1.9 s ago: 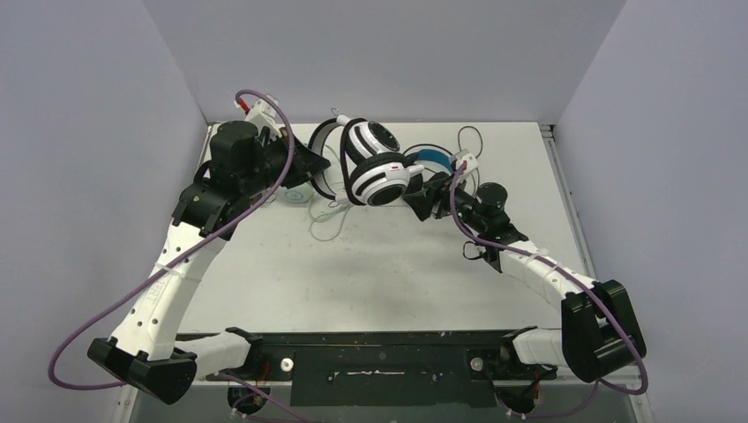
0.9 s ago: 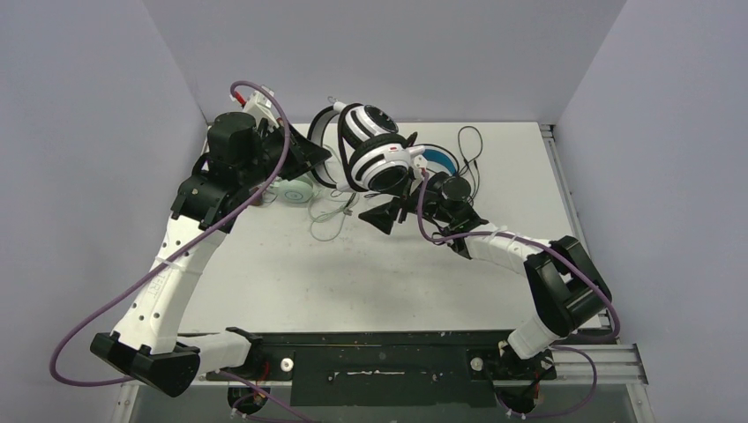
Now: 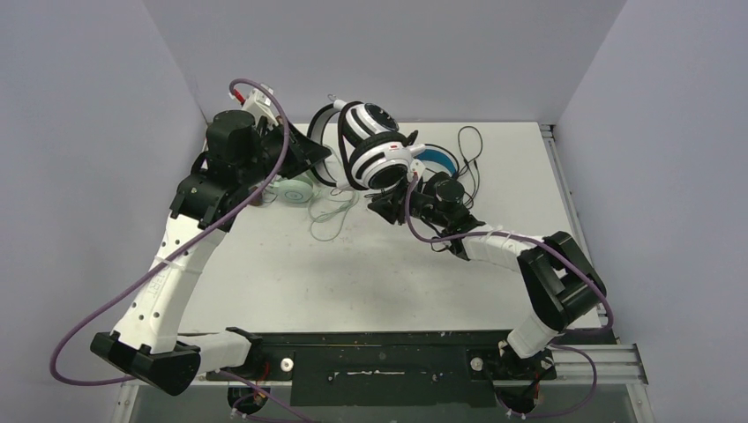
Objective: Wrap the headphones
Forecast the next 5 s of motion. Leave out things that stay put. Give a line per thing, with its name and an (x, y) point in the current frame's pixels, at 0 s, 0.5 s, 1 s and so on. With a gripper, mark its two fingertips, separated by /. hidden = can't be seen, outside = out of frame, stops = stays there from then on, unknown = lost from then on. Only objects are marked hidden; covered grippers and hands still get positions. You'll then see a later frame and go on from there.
white and black headphones: (360, 145) (360, 145) (344, 135) (342, 188) (347, 210) (352, 222) (360, 230) (362, 231) (363, 232) (368, 232) (369, 229)
robot's left gripper: (327, 151)/(329, 150) (327, 151)/(329, 150) (304, 153)/(306, 152) (283, 200)/(286, 198) (305, 214)/(307, 213) (313, 226)/(315, 225) (324, 235)/(327, 233) (326, 236)/(330, 234) (327, 236)/(331, 234) (333, 238)/(337, 235) (335, 233)/(338, 231)
robot's right gripper: (368, 204)/(371, 199) (370, 213)/(370, 211) (354, 254)/(355, 251) (342, 239)/(343, 237) (336, 208)/(337, 207) (334, 211)/(335, 210) (332, 228)/(341, 224) (328, 227)/(353, 218) (329, 227)/(356, 217) (333, 222)/(354, 214) (342, 213)/(351, 210)

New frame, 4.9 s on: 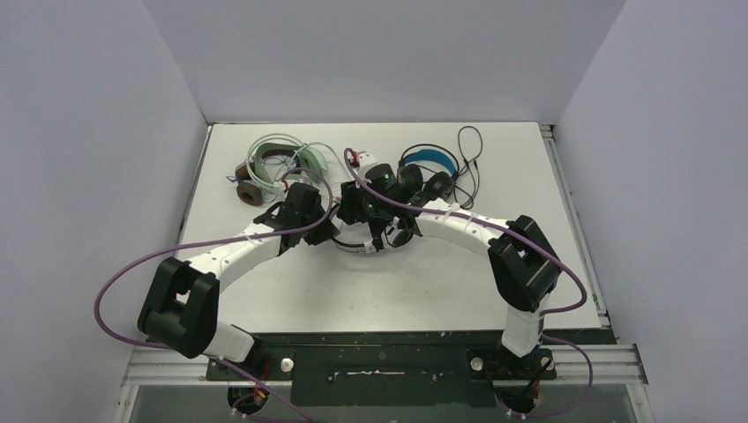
white and black headphones: (369, 229) (369, 227) (368, 223) (368, 223) (367, 223) (366, 223) (365, 223) (362, 221) (354, 215) (349, 210) (348, 206)
robot's left gripper: (334, 234)/(338, 231) (334, 232)/(338, 229) (332, 229)/(336, 227) (331, 230)/(335, 227) (331, 230)/(335, 228) (330, 230)/(335, 228) (330, 230)/(334, 228) (326, 227)/(330, 225) (324, 225)/(328, 223) (313, 220)/(316, 217) (312, 222)/(315, 220)
robot's right gripper: (339, 214)/(351, 210) (343, 213)/(353, 209) (345, 210)/(356, 205) (346, 212)/(359, 202) (340, 217)/(352, 204) (340, 222)/(350, 211) (344, 216)/(345, 215) (360, 210)/(361, 209) (369, 204)/(370, 202) (377, 214)/(379, 213) (383, 226)/(384, 225)

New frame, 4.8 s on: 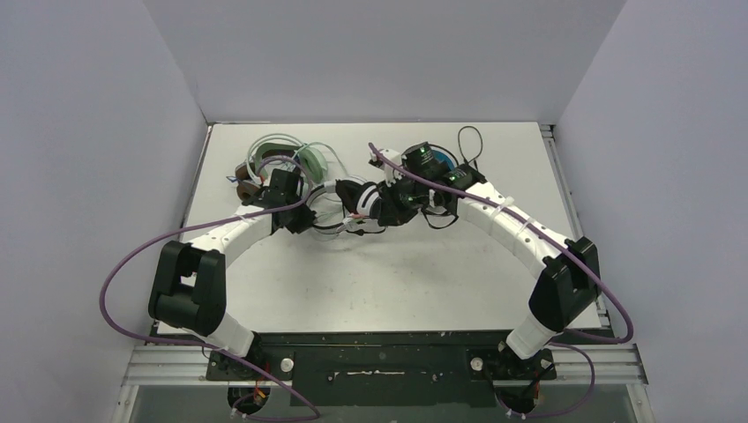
white and black headphones: (347, 207) (349, 204) (356, 213) (363, 224) (368, 225) (371, 224) (370, 221) (356, 216) (291, 207) (246, 233) (228, 245)
robot's left gripper: (312, 224)/(315, 221) (314, 215)/(317, 213) (323, 223)/(326, 221) (321, 229)/(324, 228) (328, 227)/(332, 226) (333, 228)/(336, 227) (331, 227)/(334, 226) (325, 227)/(328, 225) (263, 227)/(265, 224) (224, 279)/(225, 275) (208, 289)/(214, 261)
robot's right gripper: (381, 223)/(382, 222) (384, 227)/(386, 226) (362, 198)/(363, 197) (355, 210)/(356, 209) (350, 213)/(351, 212) (344, 218)/(346, 217) (334, 214)/(341, 211) (343, 178)/(357, 172) (360, 160)/(380, 153) (375, 177)/(394, 171) (387, 189)/(407, 182)

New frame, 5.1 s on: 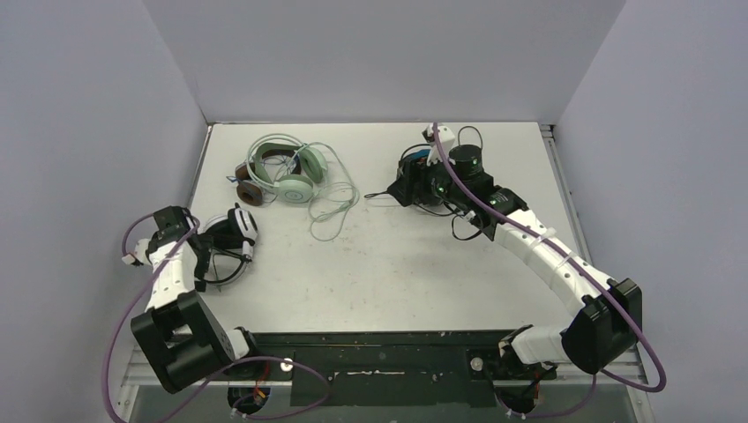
mint green headphones: (286, 168) (286, 168) (286, 168) (286, 168) (292, 165) (317, 165) (314, 182) (341, 206) (347, 230) (343, 236) (342, 234)
blue earbuds: (294, 159) (294, 159) (294, 159) (294, 159) (296, 153) hidden hidden (353, 170) (366, 203) (362, 210) (362, 209)
robot's left gripper: (202, 286)/(207, 254) (166, 262)/(179, 224) (230, 160)/(265, 150) (239, 144)/(272, 150) (253, 156)/(256, 157) (285, 127)/(288, 128) (256, 163)/(259, 163) (285, 174)/(289, 175) (303, 202)/(306, 203) (296, 201)/(299, 202) (296, 198)/(299, 199)
robot's right gripper: (389, 189)/(410, 182) (390, 195)/(414, 187) (389, 195)/(412, 187) (393, 197)/(417, 188) (397, 201)/(421, 193) (400, 198)/(426, 191) (413, 202)/(443, 194) (393, 218)/(417, 202) (392, 224)/(409, 208) (390, 235)/(399, 219) (380, 247)/(387, 231)

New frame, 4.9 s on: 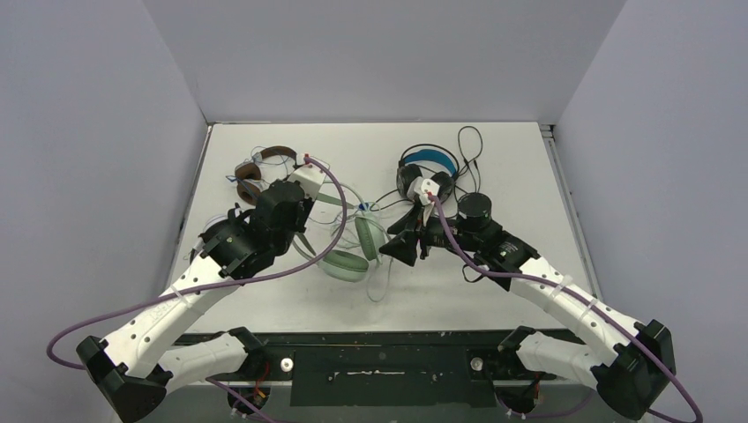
mint green headphones: (342, 234) (340, 237) (339, 224) (338, 196) (339, 165) (330, 133) (326, 134) (339, 161) (329, 151) (323, 132) (287, 118)
blue earbuds: (362, 208) (363, 213) (357, 198) (353, 165) (355, 131) (342, 97) (335, 99) (343, 150) (320, 196) stops
robot's left gripper: (295, 198)/(299, 199) (300, 199)/(303, 201) (294, 193)/(297, 195) (280, 169)/(284, 169) (281, 147)/(286, 148) (263, 108)/(268, 108) (262, 114)/(267, 114) (299, 167)/(303, 166) (282, 168)/(285, 166) (280, 153)/(283, 150) (242, 145)/(244, 143)
robot's right gripper: (380, 248)/(386, 231) (378, 246)/(383, 233) (378, 242)/(378, 240) (379, 251)/(397, 228) (380, 231)/(398, 212) (398, 232)/(401, 230) (434, 221)/(468, 222) (407, 196)/(438, 182) (389, 226)/(413, 204) (348, 235)/(373, 215) (370, 226)/(401, 218)

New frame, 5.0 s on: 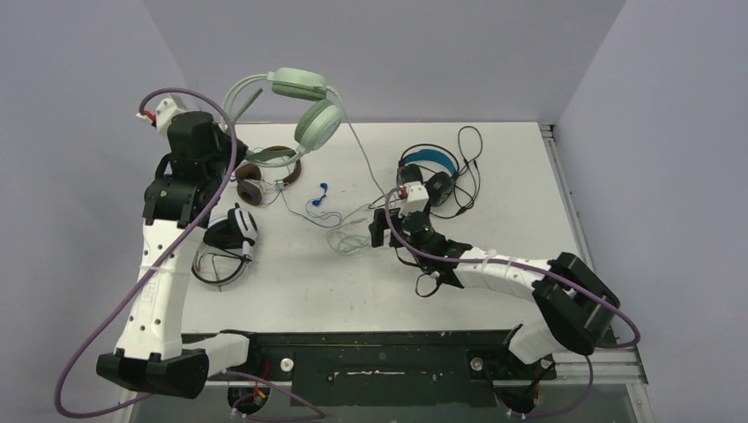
mint green headphones: (284, 117) (261, 111) (232, 105) (187, 95) (229, 83) (239, 38) (256, 28) (236, 19) (210, 21) (208, 29) (222, 29)
robot's left gripper: (237, 144)/(239, 141) (212, 141)/(215, 138) (194, 142)/(197, 139) (118, 143)/(120, 138) (173, 113)/(176, 109) (184, 54)/(186, 51) (206, 49)/(209, 46) (197, 45)/(199, 42) (119, 64)/(122, 59) (135, 66)/(138, 62) (161, 55)/(164, 51)
robot's right gripper: (370, 226)/(401, 220) (362, 228)/(390, 231) (449, 226)/(454, 228) (524, 185)/(552, 208) (405, 202)/(429, 190) (350, 215)/(368, 191) (335, 188)/(349, 170) (330, 174)/(336, 168) (400, 189)/(402, 189) (378, 185)/(399, 170) (335, 178)/(336, 177)

